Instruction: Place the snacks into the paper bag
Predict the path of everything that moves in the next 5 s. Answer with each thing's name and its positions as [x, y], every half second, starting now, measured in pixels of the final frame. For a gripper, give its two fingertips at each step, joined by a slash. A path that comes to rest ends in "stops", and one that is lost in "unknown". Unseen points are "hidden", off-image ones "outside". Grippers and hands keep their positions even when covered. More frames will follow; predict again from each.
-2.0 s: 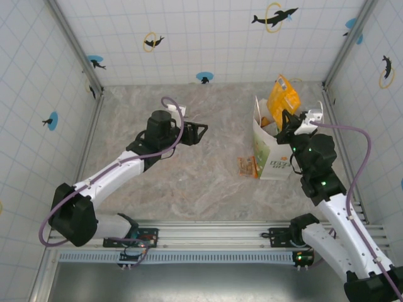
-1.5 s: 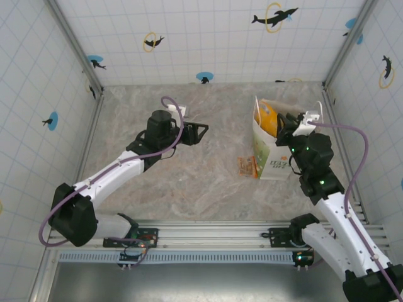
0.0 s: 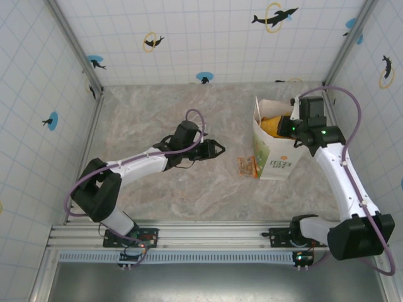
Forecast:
small orange and clear snack packet: [247, 167] [247, 167] [247, 167] [247, 167] [247, 166] [243, 162] [239, 159] [226, 139] [225, 131] [227, 129] [230, 127]
robot's left gripper: [217, 152]/[225, 150] [219, 151]/[228, 149] [227, 162]/[235, 158] [232, 172]/[239, 169] [237, 173]/[243, 170] [243, 172]/[245, 171] [239, 166]/[240, 166] [219, 149]/[220, 150] [217, 137]/[217, 137] [222, 138]/[222, 139] [223, 137]/[223, 137]
robot's right gripper: [279, 124]/[281, 124] [278, 127]/[285, 128] [286, 108]/[296, 109] [285, 112]/[295, 113] [283, 113]/[293, 114] [283, 114]/[293, 115] [279, 116]/[288, 116] [260, 116]/[268, 115] [244, 125]/[250, 119] [236, 129]/[241, 122] [234, 132]/[236, 128]

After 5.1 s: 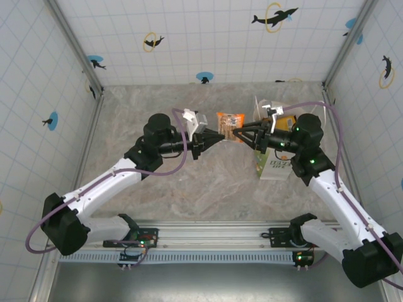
yellow snack bag: [279, 130] [279, 130] [279, 130] [280, 129] [282, 128] [282, 128] [282, 128] [283, 128] [282, 128] [277, 127] [254, 123]
small orange and clear snack packet: [230, 127] [252, 105] [270, 95] [275, 110] [269, 125] [269, 125] [269, 125] [269, 125] [269, 125] [262, 123] [239, 118]
white printed paper bag: [283, 137] [283, 137] [283, 137] [283, 137] [283, 137] [283, 137] [283, 137] [283, 137] [283, 137] [277, 136] [253, 132]
robot's left gripper: [223, 136]/[224, 137] [219, 127]/[225, 136] [211, 121]/[221, 129] [216, 122]/[225, 128] [230, 118]/[237, 126] [251, 111]/[256, 120] [263, 110]/[263, 110] [264, 110]/[264, 110] [265, 111]/[265, 111] [261, 110]/[261, 110] [236, 103]/[236, 103]
robot's right gripper: [234, 132]/[235, 128] [239, 124]/[240, 123] [277, 95]/[279, 95] [277, 107]/[280, 108] [305, 85]/[313, 87] [333, 79]/[337, 84] [327, 87]/[332, 93] [322, 100]/[328, 107] [314, 105]/[316, 108] [317, 99]/[317, 99] [278, 95]/[278, 95]

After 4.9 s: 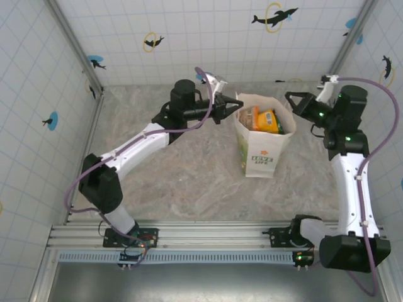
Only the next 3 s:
yellow snack bag: [264, 123] [231, 124] [219, 125] stops
small orange and clear snack packet: [249, 118] [216, 119] [204, 121] stops
white printed paper bag: [263, 132] [230, 133] [220, 133] stops
robot's left gripper: [243, 104]/[243, 104] [207, 103]/[207, 103] [195, 108]/[198, 110] [180, 110]/[192, 115] [143, 132]/[165, 130] [116, 157]/[137, 148] [112, 160]/[133, 153]
robot's right gripper: [286, 94]/[287, 94] [246, 100]/[247, 100] [242, 98]/[245, 98] [252, 92]/[262, 93] [270, 116]/[289, 120] [275, 160]/[296, 163] [280, 150]/[302, 153]

